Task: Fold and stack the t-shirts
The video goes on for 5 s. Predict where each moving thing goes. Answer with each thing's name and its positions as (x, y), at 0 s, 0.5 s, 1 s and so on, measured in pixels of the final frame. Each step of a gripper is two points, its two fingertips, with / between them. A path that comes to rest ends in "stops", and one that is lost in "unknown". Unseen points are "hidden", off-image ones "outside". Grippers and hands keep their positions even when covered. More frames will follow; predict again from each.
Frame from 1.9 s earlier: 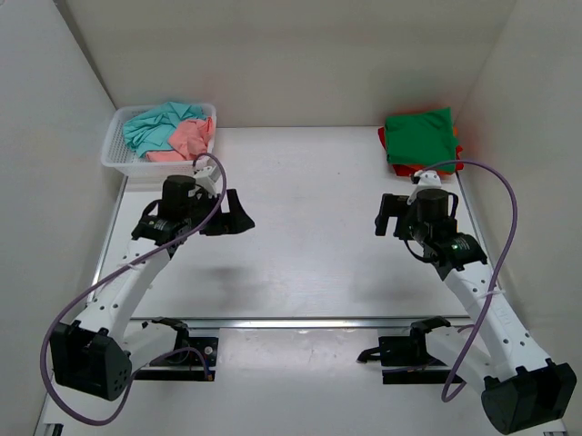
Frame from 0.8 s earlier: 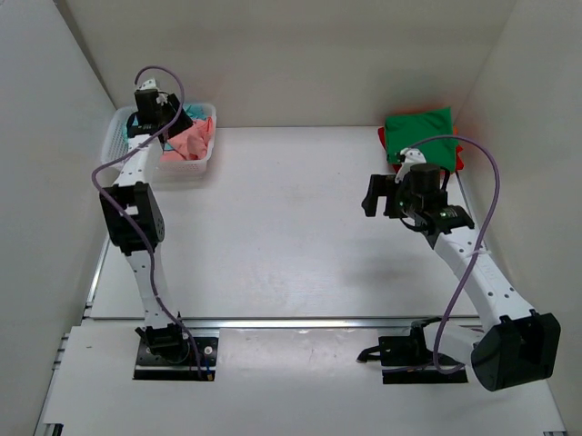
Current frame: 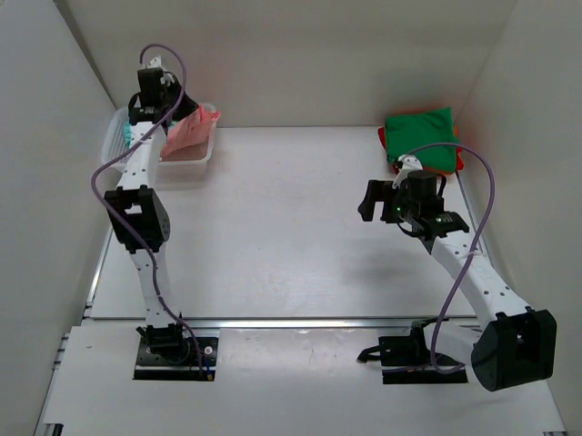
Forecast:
pink t-shirt: (186, 134) (237, 154) (242, 200) (245, 202) (246, 202) (288, 208) (295, 211) (295, 213) (307, 202) (244, 203) (264, 219)
robot's left gripper: (197, 105)/(197, 105) (256, 65)/(256, 65) (277, 184)/(277, 184) (315, 203)/(315, 203) (317, 199)/(317, 199) (239, 176)/(251, 172) (214, 224)/(233, 219) (221, 211)/(221, 211) (195, 149)/(195, 149) (130, 122)/(130, 122) (168, 75)/(168, 75)
robot's right gripper: (359, 208)/(391, 207) (366, 222)/(397, 224) (327, 244)/(351, 237) (312, 233)/(327, 224) (290, 223)/(292, 220) (357, 201)/(359, 201) (372, 218)/(373, 218) (373, 223)/(375, 223) (400, 181)/(402, 180) (438, 182)/(441, 181) (448, 171)/(451, 170)

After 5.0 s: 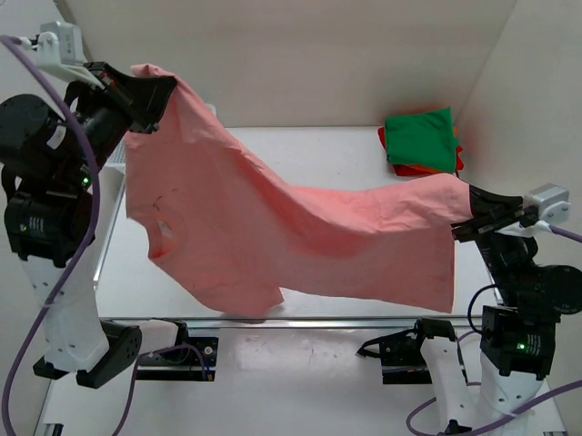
pink t-shirt: (264, 219) (282, 182) (273, 241) (281, 252) (282, 233) (282, 231) (282, 231) (283, 228) (289, 225) stops
robot's left gripper: (171, 73)/(171, 73) (132, 78)/(132, 78) (131, 90)/(131, 90) (231, 116)/(231, 116) (235, 135)/(247, 130) (231, 198)/(244, 195) (225, 260)/(236, 260) (232, 271)/(242, 271) (246, 257)/(255, 257) (232, 263)/(242, 263) (228, 265)/(237, 265)
robot's right gripper: (446, 172)/(450, 170) (462, 184)/(466, 183) (473, 196)/(477, 194) (400, 199)/(402, 199) (403, 169)/(424, 178) (390, 242)/(410, 251) (383, 267)/(407, 273) (398, 271)/(401, 271) (402, 249)/(414, 252) (373, 197)/(389, 202) (363, 178)/(377, 185)

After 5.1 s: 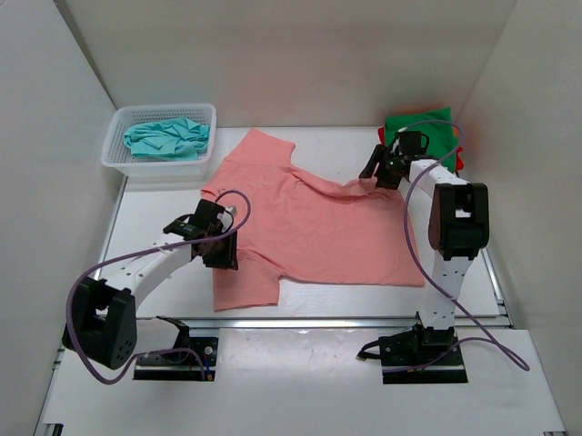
robot's left gripper: (228, 266)/(237, 267) (227, 267)/(236, 267) (225, 267)/(234, 267) (222, 267)/(232, 267) (221, 270)/(235, 271) (216, 290)/(233, 286) (205, 296)/(225, 287) (224, 279)/(224, 279) (231, 262)/(231, 262) (224, 264)/(224, 264) (215, 245)/(215, 245)
robot's right gripper: (361, 176)/(376, 184) (363, 180)/(368, 181) (367, 165)/(376, 166) (371, 155)/(383, 156) (377, 152)/(397, 153) (393, 236)/(412, 242) (400, 238)/(420, 245) (402, 243)/(427, 251) (400, 264)/(426, 272) (410, 271)/(412, 272) (414, 268)/(416, 269)

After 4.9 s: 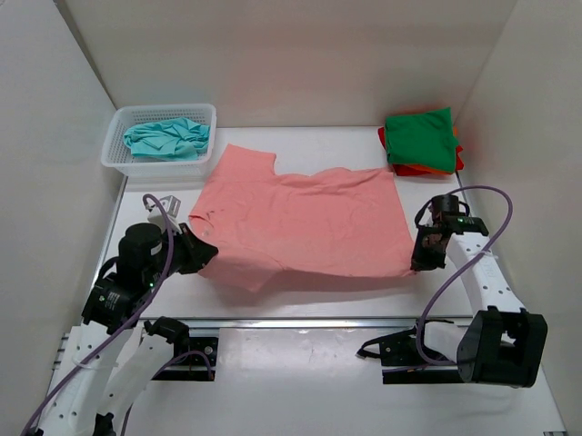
robot's left gripper: (216, 247)/(216, 247) (215, 252)/(215, 252) (218, 265)/(218, 265) (213, 249)/(213, 249) (212, 242)/(212, 242) (216, 247)/(216, 247) (216, 236)/(216, 236) (216, 224)/(216, 224) (215, 217)/(215, 217) (202, 214)/(212, 212) (199, 216)/(210, 213)
robot's right gripper: (414, 267)/(416, 268) (413, 267)/(416, 267) (407, 258)/(409, 259) (405, 254)/(407, 255) (404, 260)/(406, 261) (405, 288)/(408, 289) (400, 291)/(402, 291) (402, 273)/(404, 274) (400, 263)/(402, 264) (401, 237)/(413, 241) (408, 247)/(416, 250)

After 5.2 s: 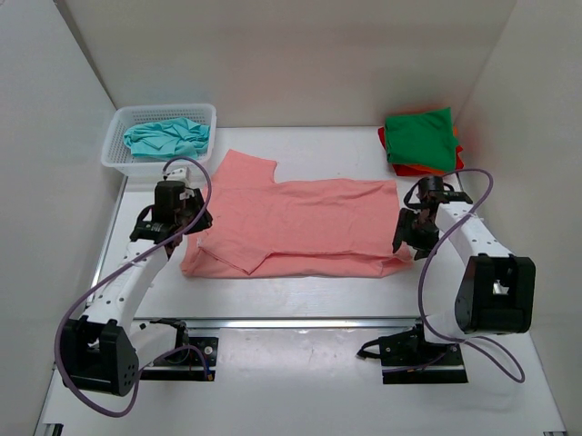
robot's left gripper: (200, 219)/(210, 217) (200, 221)/(211, 219) (205, 224)/(216, 222) (211, 224)/(221, 223) (208, 224)/(219, 222) (201, 228)/(216, 226) (213, 242)/(225, 240) (218, 237)/(218, 237) (207, 244)/(207, 244) (197, 221)/(208, 218) (217, 259)/(222, 258)
robot's right gripper: (396, 251)/(415, 257) (400, 261)/(414, 266) (404, 254)/(406, 255) (411, 268)/(413, 270) (413, 268)/(415, 270) (410, 249)/(412, 250) (406, 234)/(408, 236) (408, 235)/(410, 236) (408, 235)/(409, 237) (392, 226)/(422, 240) (370, 245)/(400, 256)

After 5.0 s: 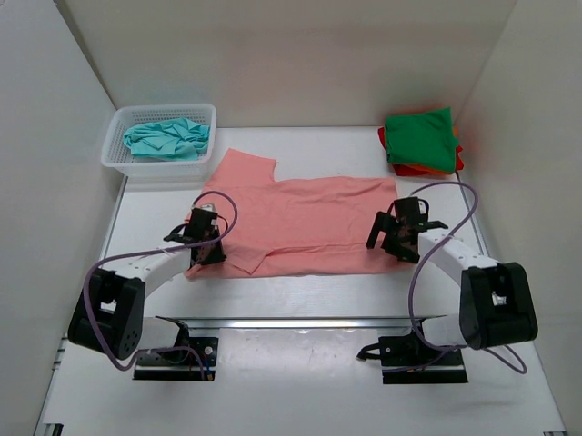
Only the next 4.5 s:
pink t-shirt: (291, 222) (299, 233) stops
robot's left gripper: (218, 259)/(222, 258) (224, 272)/(228, 271) (227, 202)/(236, 200) (223, 177)/(235, 176) (223, 172)/(235, 172) (229, 174)/(232, 174) (225, 175)/(238, 176) (236, 178)/(236, 178) (234, 179)/(234, 179) (237, 171)/(237, 171)
robot's right gripper: (370, 246)/(400, 258) (375, 266)/(406, 279) (385, 216)/(398, 219) (379, 197)/(393, 200) (369, 189)/(400, 194) (375, 188)/(405, 195) (376, 194)/(405, 202) (379, 194)/(408, 203) (398, 197)/(404, 200) (401, 187)/(410, 192)

